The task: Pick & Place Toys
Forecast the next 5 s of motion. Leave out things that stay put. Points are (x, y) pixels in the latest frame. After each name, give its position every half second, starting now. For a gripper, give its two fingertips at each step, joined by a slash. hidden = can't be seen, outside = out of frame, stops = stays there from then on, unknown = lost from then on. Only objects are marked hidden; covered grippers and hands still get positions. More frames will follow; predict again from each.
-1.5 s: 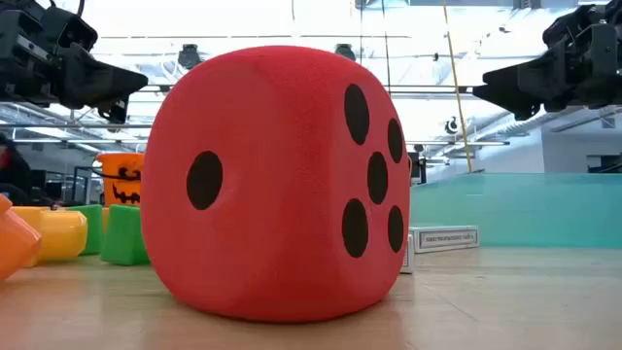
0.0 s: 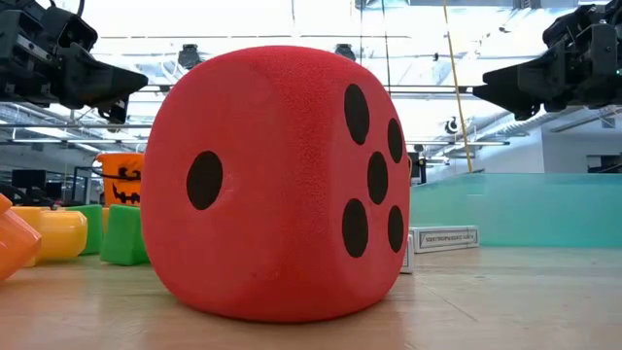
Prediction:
robot's right gripper: (484, 93)/(475, 103) (484, 93)/(475, 103) (484, 93)/(475, 103) (484, 93)/(475, 103) (484, 94)/(475, 103) (484, 93)/(475, 103) (484, 93)/(475, 103) (486, 56)/(475, 73) (475, 55)/(473, 75) outside/(406, 17) (431, 127)/(386, 145)

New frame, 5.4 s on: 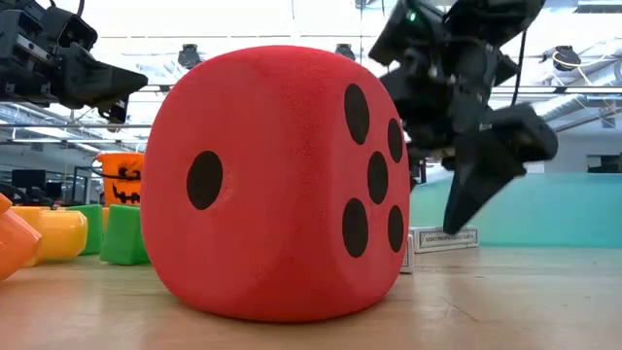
translucent teal tray: (517, 210) (524, 210) (532, 210) (535, 210) (535, 210) (535, 210) (535, 210) (535, 210) (529, 209) stops
white card box: (443, 239) (433, 182) (422, 124) hidden hidden hidden hidden hidden hidden hidden hidden
robot's right gripper: (440, 229)/(385, 226) (429, 249)/(390, 241) (400, 147)/(365, 146) (464, 124)/(449, 129) (494, 216)/(486, 207) (476, 203)/(476, 193) (525, 142)/(485, 159) (596, 187)/(558, 192) outside/(620, 207) outside/(611, 206) (617, 152)/(575, 167)

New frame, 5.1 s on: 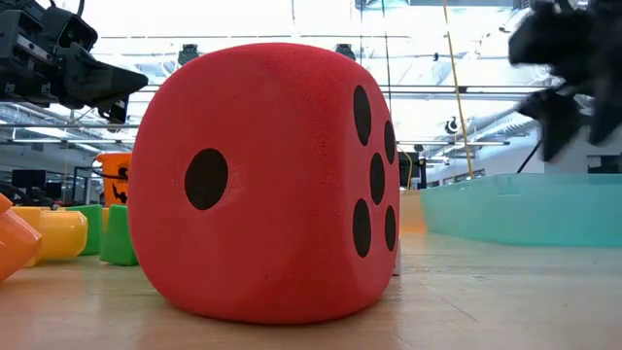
robot's left gripper: (148, 65)/(147, 65) (148, 65)/(147, 65) (148, 45)/(148, 45) (141, 2)/(140, 1) (142, 4)/(141, 3) (169, 54)/(165, 40) (223, 37)/outside (294, 139)/(308, 118) (298, 208)/(314, 203) (298, 167)/(316, 161) (292, 209)/(310, 205)
robot's right gripper: (581, 133)/(543, 152) (442, 30)/(419, 49) (482, 37)/(463, 57) (490, 42)/(475, 59) (490, 42)/(474, 58) (489, 43)/(474, 59) (489, 44)/(474, 59) (488, 42)/(473, 58) (484, 53)/(469, 67) stops

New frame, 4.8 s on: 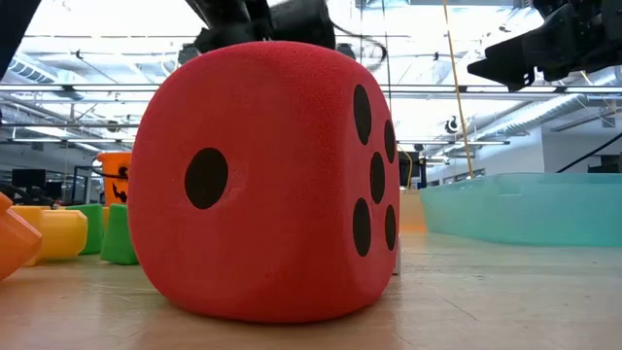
robot's left gripper: (291, 192)/(312, 184) (290, 206)/(307, 212) (303, 206)/(310, 211) (300, 189)/(326, 179) (270, 188)/(288, 196) (300, 189)/(322, 183) (297, 200)/(316, 199) (302, 225)/(321, 235) (316, 152)/(330, 160) (343, 90)/(353, 109) (342, 88)/(352, 107)
robot's right gripper: (484, 54)/(469, 68) (483, 56)/(468, 70) (483, 58)/(468, 71) (483, 58)/(468, 72) (481, 66)/(466, 78) (479, 68)/(464, 80) (480, 68)/(464, 80) (480, 69)/(465, 81) (469, 46)/(458, 63) (414, 76)/(412, 101) (360, 88)/(360, 114)

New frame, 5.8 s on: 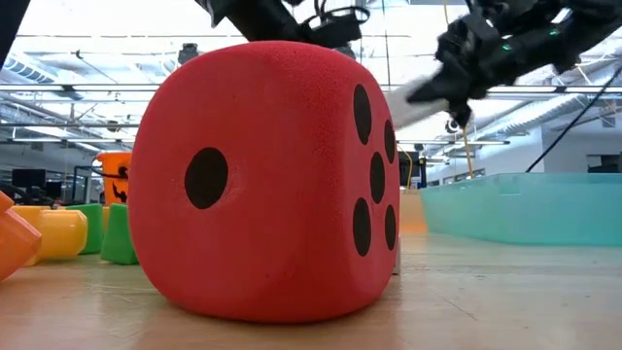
white card box: (367, 255) (367, 255) (367, 255) (367, 255) (367, 255) (367, 255) (367, 255) hidden hidden hidden (383, 231)
robot's left gripper: (347, 105)/(363, 111) (356, 117)/(371, 114) (356, 117)/(371, 114) (355, 118)/(371, 114) (357, 128)/(366, 109) (375, 135)/(359, 110) (361, 196)/(364, 208) (343, 171)/(359, 171) (358, 149)/(361, 149) (379, 163)/(350, 180) (378, 186)/(357, 203)
robot's right gripper: (412, 104)/(412, 106) (479, 166)/(480, 167) (475, 184)/(479, 188) (460, 157)/(461, 161) (444, 103)/(437, 109) (443, 100)/(437, 107) (443, 99)/(436, 107) (443, 101)/(437, 108) (444, 104)/(438, 111) (447, 109)/(440, 115) (448, 111)/(441, 117)

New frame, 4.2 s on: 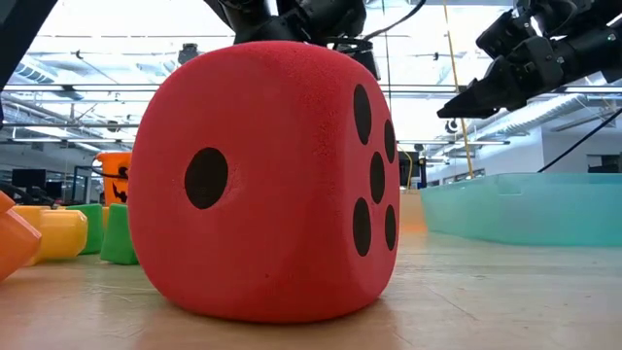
white card box: hidden hidden (383, 231) (384, 231) (384, 231) (384, 231) (381, 230) (378, 230) hidden (391, 124) (394, 126)
robot's left gripper: (373, 147)/(363, 160) (378, 184)/(344, 206) (373, 194)/(372, 200) (371, 153)/(378, 145) (370, 154)/(377, 161) (383, 154)/(368, 164) (378, 216)/(348, 232) (364, 225)/(346, 232) (354, 196)/(357, 202) (373, 104)/(383, 125) (378, 93)/(390, 114)
robot's right gripper: (445, 106)/(439, 113) (448, 110)/(441, 117) (448, 111)/(441, 117) (449, 112)/(442, 118) (450, 113)/(443, 119) (450, 113)/(443, 120) (451, 112)/(443, 119) (451, 112)/(443, 119) (450, 110)/(444, 121) (418, 102)/(418, 121) (392, 115)/(393, 127)

